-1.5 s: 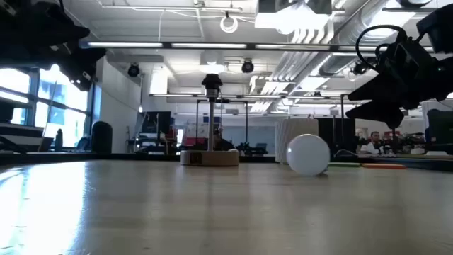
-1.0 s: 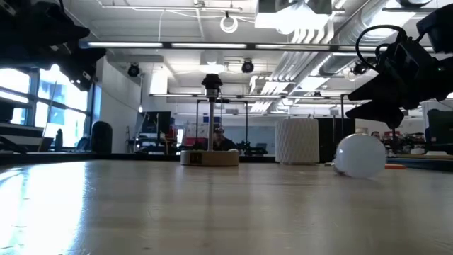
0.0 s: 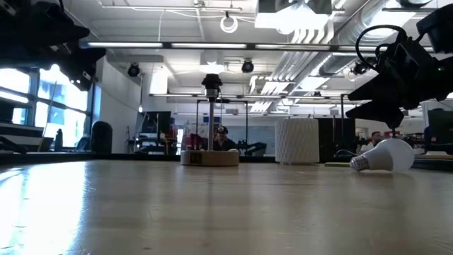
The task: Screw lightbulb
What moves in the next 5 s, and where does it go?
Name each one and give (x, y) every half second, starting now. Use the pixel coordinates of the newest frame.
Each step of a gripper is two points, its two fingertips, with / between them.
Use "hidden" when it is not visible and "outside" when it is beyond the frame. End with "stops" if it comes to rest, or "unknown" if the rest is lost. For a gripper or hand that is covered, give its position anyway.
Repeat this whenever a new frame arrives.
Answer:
white light bulb: (386, 156) (367, 156) (348, 155) (329, 155) (351, 155) (372, 156) (381, 156) (370, 155) (358, 155) (345, 155) (329, 155)
lamp with round wooden base: (210, 127) (210, 127) (210, 127) (210, 127) (210, 127) (210, 127) (210, 127) (211, 125) (211, 123) (209, 113) (204, 101)
robot's left gripper: (105, 51)/(89, 34) (105, 49)/(89, 37) (105, 49)/(89, 37) (104, 17)/(88, 3) (106, 4)/outside (109, 10)/outside (111, 15)/(100, 2) (113, 20)/(102, 7) stops
robot's right gripper: (347, 99)/(345, 115) (347, 99)/(345, 115) (347, 99)/(345, 115) (336, 51)/(335, 74) (333, 9)/(325, 34) (242, 71)/(248, 82) (199, 107)/(210, 113) (200, 106)/(212, 110) (203, 114)/(205, 115) (202, 95)/(203, 95) (193, 77)/(194, 76)

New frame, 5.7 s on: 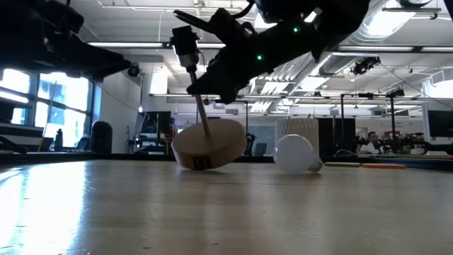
white light bulb: (297, 154) (282, 154) (282, 154) (299, 154) (309, 154) (312, 154) (295, 154) (284, 154) (282, 154) (312, 154) (331, 154)
lamp with round wooden base: (202, 112) (199, 112) (198, 112) (196, 111) (188, 112) (176, 116) (174, 118) (168, 121) (159, 123) stops
robot's left gripper: (131, 65)/(124, 60) (154, 71)/(147, 67) (199, 73)/(196, 72) (199, 58)/(197, 56) (203, 62)/(203, 64) (194, 76)/(194, 84) (198, 88)/(199, 95) (201, 102)/(201, 110) stops
robot's right gripper: (188, 91)/(190, 89) (185, 91)/(186, 90) (184, 91)/(186, 90) (184, 91)/(186, 90) (184, 95)/(187, 93) (222, 94)/(225, 89) (273, 80)/(273, 88) (257, 120)/(258, 124) (259, 130)/(254, 141) (344, 121)/(327, 144) (407, 163)/(409, 167)

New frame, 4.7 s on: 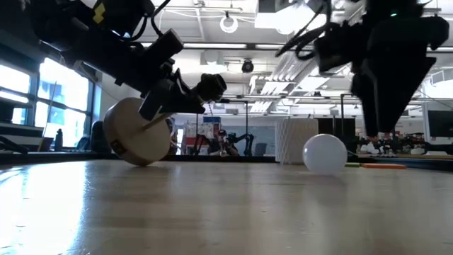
white light bulb: (324, 154) (336, 154) (322, 154) (309, 154) (326, 154) (344, 155) (338, 155) (313, 154) (318, 154) (333, 154) (344, 154)
robot's right gripper: (386, 133)/(373, 137) (372, 162)/(393, 170) (322, 164)/(356, 171) (343, 156)/(375, 154) (299, 126)/(316, 135) (266, 142)/(290, 149) (363, 130)/(383, 131) (342, 126)/(349, 121) (303, 133)/(313, 129) (310, 141)/(327, 142) (325, 126)/(335, 127)

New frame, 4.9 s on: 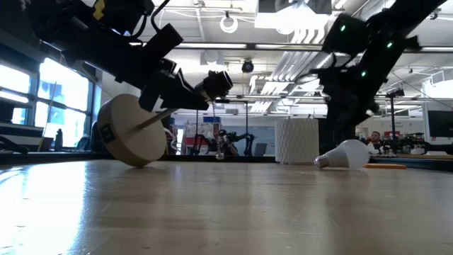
white light bulb: (345, 154) (338, 154) (331, 154) (304, 154) (279, 154) (298, 154) (328, 154) (339, 154) (330, 154) (313, 154) (295, 154)
robot's right gripper: (323, 136)/(335, 136) (359, 125)/(363, 131) (365, 156)/(369, 161) (319, 162)/(328, 161) (282, 155)/(305, 152) (297, 155)/(322, 153) (347, 185)/(369, 181) (358, 175)/(381, 166) (354, 171)/(366, 157) (349, 173)/(366, 164) (328, 168)/(342, 162)

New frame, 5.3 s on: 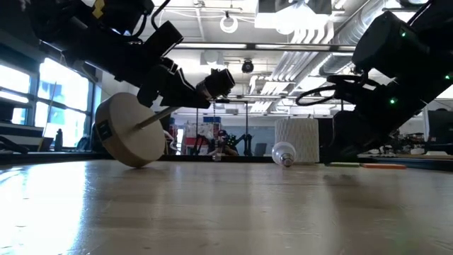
white light bulb: (284, 154) (271, 154) (253, 154) (247, 154) (249, 154) (251, 154) (260, 154) (270, 154) (269, 154) (292, 154) (297, 154)
robot's right gripper: (323, 162)/(339, 158) (319, 163)/(336, 159) (302, 171)/(317, 166) (292, 164)/(304, 165) (237, 121)/(250, 126) (239, 150)/(245, 151) (241, 149)/(246, 151) (261, 122)/(264, 124) (245, 131)/(250, 134) (254, 143)/(257, 146) (302, 117)/(306, 119)

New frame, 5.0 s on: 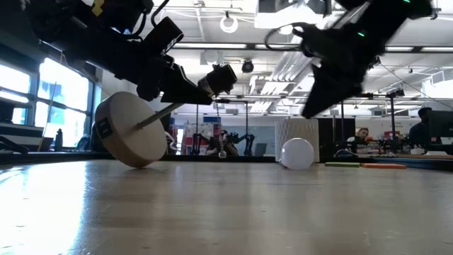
white light bulb: (297, 154) (284, 154) (272, 154) (278, 154) (292, 154) (297, 154) (310, 154) (314, 154) (314, 154) (314, 154) (310, 154)
lamp with round wooden base: (156, 119) (171, 118) (185, 118) (211, 121) (217, 125) (218, 126) (218, 126) (217, 126) (212, 126) stops
robot's left gripper: (211, 99)/(211, 102) (211, 98)/(211, 101) (211, 84)/(212, 81) (204, 96)/(206, 90) (204, 113)/(203, 110) (264, 145)/(267, 147) (277, 165)/(279, 168) (276, 143)/(279, 146) (287, 150)/(288, 155) (290, 162)/(290, 168) (291, 163)/(291, 170)
robot's right gripper: (302, 117)/(306, 119) (305, 156)/(314, 164) (278, 155)/(289, 158) (279, 155)/(291, 158) (311, 163)/(327, 169) (325, 162)/(344, 164) (336, 157)/(353, 151) (349, 156)/(356, 151) (334, 154)/(340, 153) (321, 152)/(327, 153) (318, 164)/(324, 165)

